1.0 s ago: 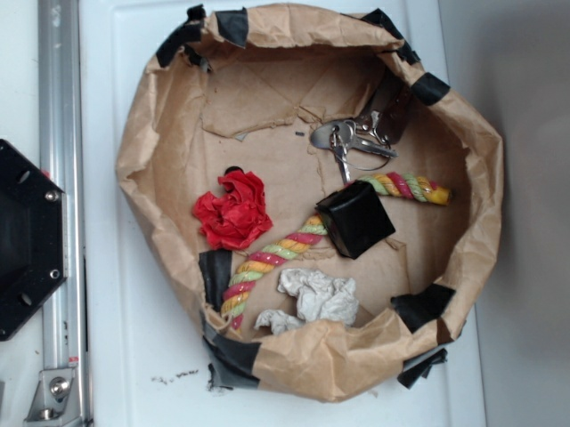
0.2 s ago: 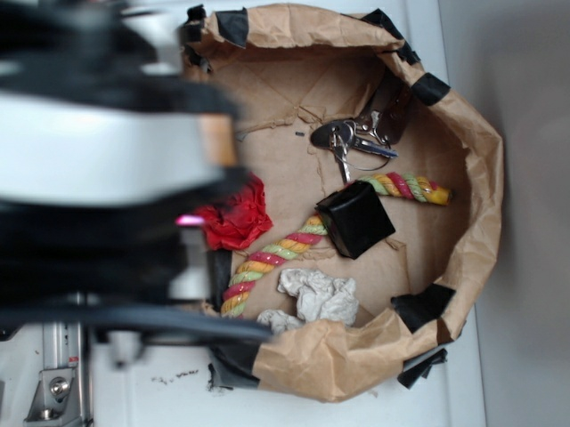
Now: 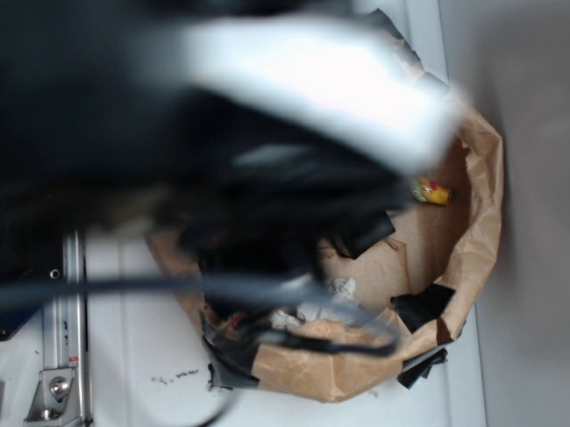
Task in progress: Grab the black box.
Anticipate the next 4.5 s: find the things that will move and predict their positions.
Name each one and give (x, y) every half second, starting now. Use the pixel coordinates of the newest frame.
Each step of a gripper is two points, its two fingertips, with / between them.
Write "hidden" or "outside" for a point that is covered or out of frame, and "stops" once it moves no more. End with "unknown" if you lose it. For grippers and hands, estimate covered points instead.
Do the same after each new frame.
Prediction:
black box: (355, 219) (355, 219) (355, 219) (355, 219) (355, 219) (355, 219) (355, 219) hidden hidden (260, 174)
black robot gripper: (258, 262)/(258, 98) (284, 236)/(307, 109) (272, 203)/(325, 111) (268, 202)/(321, 111) (280, 210)/(331, 125) (314, 233)/(360, 157) (330, 247)/(372, 176) (337, 245)/(371, 183) (283, 244)/(312, 180) (257, 219)/(284, 146)

